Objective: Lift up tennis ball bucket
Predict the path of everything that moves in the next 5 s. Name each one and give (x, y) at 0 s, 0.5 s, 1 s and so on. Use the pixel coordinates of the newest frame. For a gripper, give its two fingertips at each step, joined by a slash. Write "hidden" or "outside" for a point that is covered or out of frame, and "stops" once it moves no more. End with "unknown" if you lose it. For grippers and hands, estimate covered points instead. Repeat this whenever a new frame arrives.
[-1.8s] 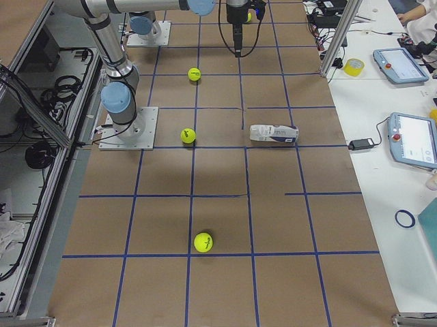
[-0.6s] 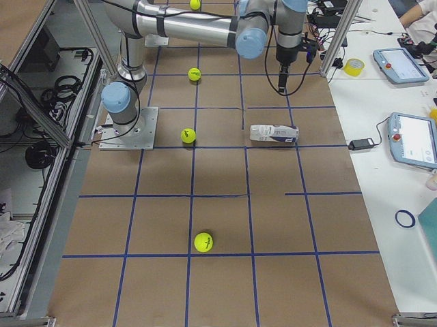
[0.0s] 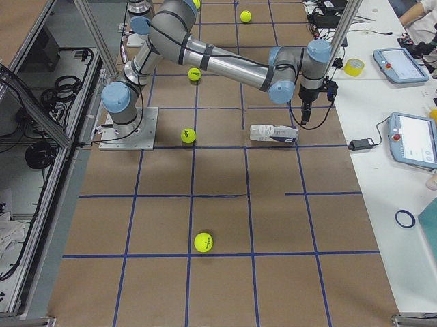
clear tennis ball can with white label: (274, 134) (274, 134) (274, 133) (274, 133) (273, 120) (268, 88) (265, 71) (263, 61) (261, 58) (258, 61) (256, 63)
robot's right gripper: (304, 109)/(303, 124) (295, 121)/(295, 136) (294, 127)/(294, 141) (292, 128)/(293, 142) (295, 122)/(296, 134) (287, 80)/(293, 90) (264, 46)/(277, 49) (254, 44)/(267, 42) (252, 51)/(264, 48) (249, 51)/(262, 49) (248, 50)/(261, 49)

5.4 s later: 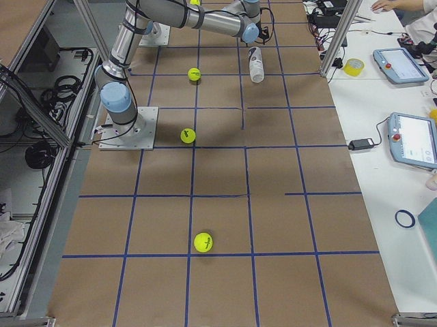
clear tennis ball can with white label: (256, 65) (255, 65) (255, 65) (255, 65) (255, 65) (255, 65) (255, 65) (255, 65) (255, 65) (257, 65) (264, 53)
robot's left gripper: outside outside outside outside (250, 9)/(251, 13) (255, 25)/(258, 26) (257, 41)/(259, 41) (255, 49)/(257, 48) (255, 54)/(256, 53) (259, 51)/(260, 51) (280, 31)/(280, 31)
robot's right gripper: (248, 46)/(264, 45) (259, 45)/(275, 46) (259, 44)/(274, 53) (252, 42)/(261, 55) (250, 36)/(252, 49) (247, 37)/(248, 50) stops

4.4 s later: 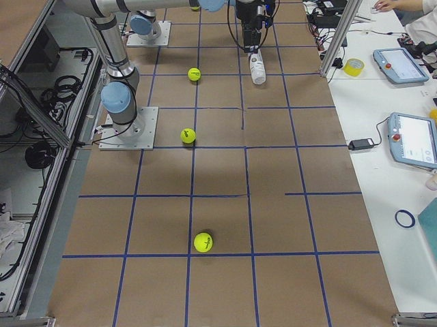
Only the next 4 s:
clear tennis ball can with white label: (257, 67) (263, 55) (269, 42) (270, 37) (265, 40) (261, 42) stops
robot's left gripper: (257, 53)/(258, 52) (277, 34)/(278, 33) (280, 25)/(280, 25) (267, 31)/(267, 32) (263, 36)/(263, 36) (263, 30)/(262, 37) (263, 5)/(263, 13) outside outside

